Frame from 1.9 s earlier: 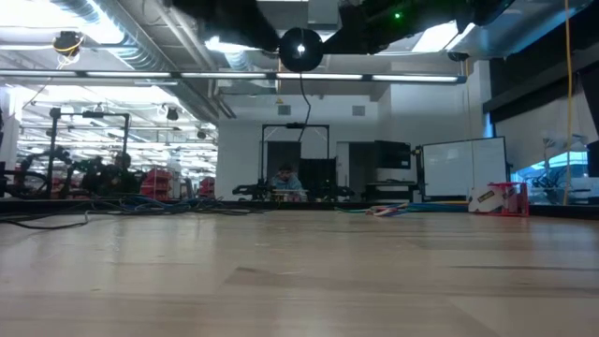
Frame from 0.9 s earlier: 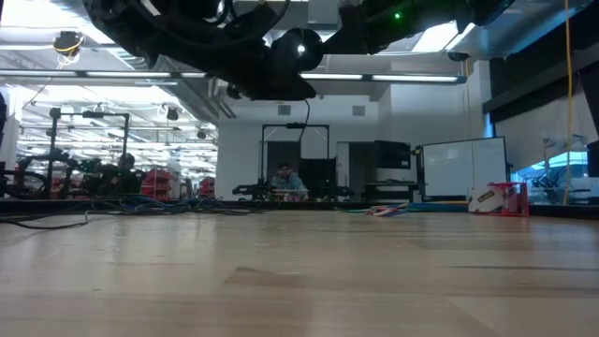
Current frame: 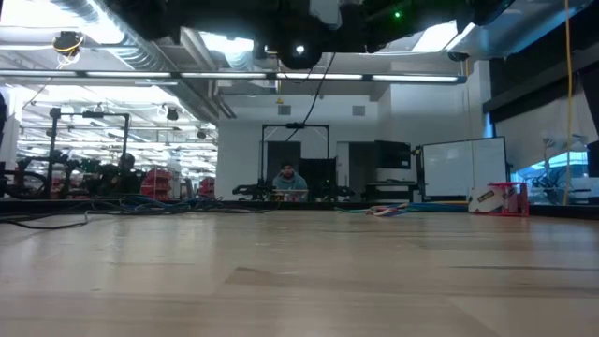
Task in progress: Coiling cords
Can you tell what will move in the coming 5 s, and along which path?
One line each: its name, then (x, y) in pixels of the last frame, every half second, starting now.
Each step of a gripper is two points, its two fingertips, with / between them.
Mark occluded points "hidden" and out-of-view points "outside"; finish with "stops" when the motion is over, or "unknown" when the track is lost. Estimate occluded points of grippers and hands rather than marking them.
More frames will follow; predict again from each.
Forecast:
black cord spool: (299, 50) (300, 51) (300, 52) (299, 63) (299, 67) (299, 64) (299, 60) (294, 56) (293, 51) (294, 45) (297, 36)
thin black cord: (266, 173) (272, 187) (253, 179) (230, 160) (242, 158) (275, 166) (299, 175) (285, 182) (254, 175) (232, 168) (234, 162)
robot's left gripper: (334, 36)/(334, 36) (297, 101)/(297, 101) (266, 64)/(266, 64) outside outside (333, 59)/(333, 59) (330, 115)/(330, 115) (299, 135)/(299, 135) (268, 90)/(268, 90) (259, 51)/(259, 51) (276, 14)/(277, 14)
robot's right gripper: (317, 50)/(317, 50) (318, 53)/(319, 53) (318, 55)/(318, 55) (317, 56)/(318, 56) (309, 68)/(309, 68) (306, 62)/(306, 62) (302, 56)/(302, 57) (310, 53)/(310, 53) (310, 52)/(310, 52) (310, 50)/(310, 50) (311, 58)/(311, 58)

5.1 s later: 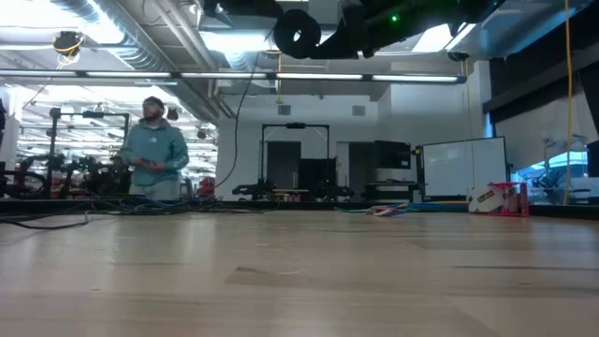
black cord spool: (297, 34) (298, 44) (299, 48) (298, 49) (298, 49) (298, 50) (298, 51) (299, 49) (299, 49) (302, 56) (304, 59)
thin black cord: (235, 161) (233, 166) (233, 166) (235, 170) (240, 173) (245, 175) (250, 177) (250, 178) (250, 178) (245, 166) (241, 155)
robot's left gripper: (280, 12)/(281, 12) (294, 29)/(294, 29) (296, 36)/(296, 36) (295, 38)/(295, 38) (296, 36)/(296, 36) (286, 32)/(292, 31) (251, 31)/(257, 30) (234, 106)/(241, 107) (252, 122)/(260, 123) (257, 86)/(257, 86) outside

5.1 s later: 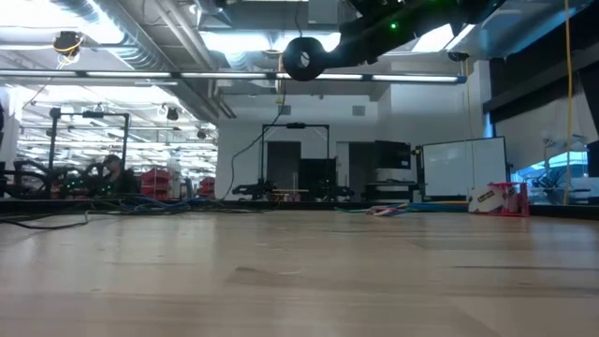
black cord spool: (304, 59) (302, 50) (299, 47) (299, 58) (297, 36) (294, 34) (294, 37) (295, 40) (295, 41) (295, 43) (293, 46)
thin black cord: (240, 153) (294, 159) (301, 158) (303, 165) (280, 171) (262, 169) stops
robot's left gripper: outside (334, 51)/(334, 51) (338, 50)/(338, 50) (339, 69)/(340, 69) (317, 72)/(318, 72) (283, 107)/(284, 108) (230, 131)/(230, 132) (202, 113)/(203, 114) (253, 124)/(258, 119) (284, 143)/(291, 151) (287, 146)/(290, 149)
robot's right gripper: (318, 67)/(318, 67) (316, 61)/(316, 61) (312, 58)/(312, 58) (308, 56)/(308, 56) (305, 43)/(305, 43) (307, 42)/(307, 42) (309, 48)/(309, 48) (309, 47)/(309, 47) (309, 47)/(309, 48) (309, 51)/(309, 51) (306, 57)/(306, 57)

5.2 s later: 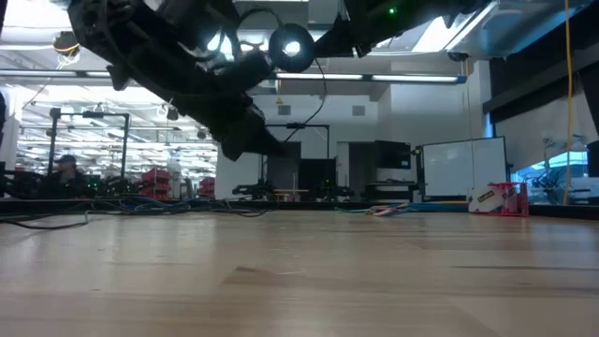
black cord spool: (292, 48) (294, 57) (299, 68) (295, 71) (291, 73) (290, 70) (289, 67) (289, 64) (289, 60) (289, 56) (295, 34)
thin black cord: (266, 169) (234, 173) (217, 169) (237, 167) (253, 166) (253, 165) (254, 165) (256, 165) (258, 166) (258, 164) (242, 162)
robot's left gripper: (285, 153)/(285, 154) (245, 144)/(245, 144) (224, 62)/(224, 62) (256, 18)/(256, 18) (301, 44)/(302, 44) (279, 21)/(280, 21) (277, 22)/(278, 22) (268, 25)/(268, 25) (286, 15)/(286, 15) (285, 28)/(285, 28) (241, 61)/(242, 61)
robot's right gripper: (305, 55)/(305, 55) (308, 63)/(308, 63) (313, 73)/(313, 73) (311, 81)/(311, 81) (306, 77)/(306, 77) (306, 76)/(306, 76) (303, 71)/(303, 71) (307, 70)/(307, 70) (303, 60)/(303, 60) (301, 61)/(301, 61) (306, 42)/(306, 42)

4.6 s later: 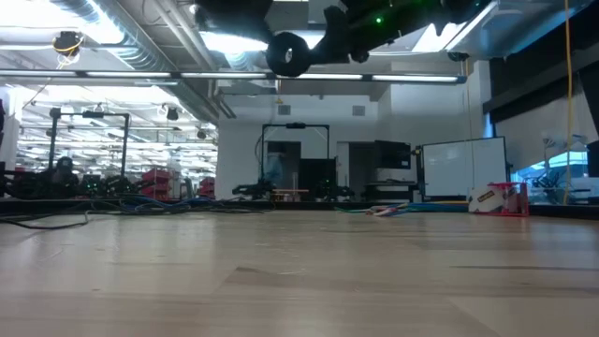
black cord spool: (288, 54) (297, 29) (304, 40) (295, 66) (286, 91) (280, 83) (280, 61) (289, 50) (290, 31) (298, 19) (303, 26)
thin black cord: (257, 163) (239, 162) (227, 157) (240, 163) (252, 169) (277, 175) (282, 172) (285, 171) (294, 168) (302, 165) (310, 164)
robot's left gripper: (274, 41)/(274, 41) (234, 65)/(234, 65) (206, 56)/(207, 56) (244, 34)/(244, 34) (254, 30)/(254, 30) (296, 45)/(296, 45) (289, 92)/(290, 92) (290, 88)/(290, 88) (309, 79)/(309, 79) (283, 80)/(283, 81) (262, 102)/(268, 106)
robot's right gripper: (302, 61)/(302, 61) (309, 38)/(310, 38) (318, 49)/(318, 49) (305, 84)/(305, 84) (301, 102)/(301, 102) (294, 85)/(294, 85) (291, 69)/(291, 69) (302, 51)/(302, 51) (293, 34)/(293, 34) (311, 35)/(311, 35) (315, 39)/(315, 39)

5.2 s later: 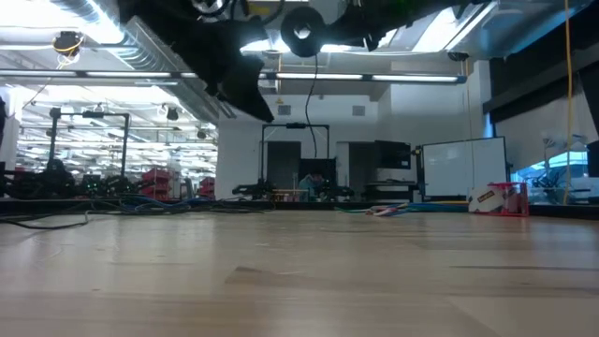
black cord spool: (303, 32) (304, 38) (306, 39) (307, 32) (308, 27) (306, 28) (304, 26) (300, 20) (298, 25) (299, 23) (299, 15)
thin black cord: (314, 164) (314, 166) (312, 167) (310, 166) (308, 165) (309, 165) (307, 164) (303, 163) (304, 164) (301, 163) (294, 161)
robot's left gripper: (265, 116)/(271, 119) (260, 84)/(264, 85) (262, 27)/(264, 24) (283, 27)/(281, 22) (292, 34)/(290, 31) (281, 41)/(278, 40) (283, 24)/(280, 24) (283, 22)/(281, 21) (282, 24)/(282, 24) (283, 29)/(283, 29) (283, 15)/(283, 15)
robot's right gripper: (316, 41)/(316, 41) (318, 53)/(318, 53) (316, 45)/(316, 45) (318, 47)/(318, 47) (316, 37)/(316, 37) (315, 39)/(315, 39) (315, 40)/(315, 40) (310, 32)/(310, 32) (309, 35)/(309, 35) (334, 30)/(333, 34) (365, 93)/(368, 94)

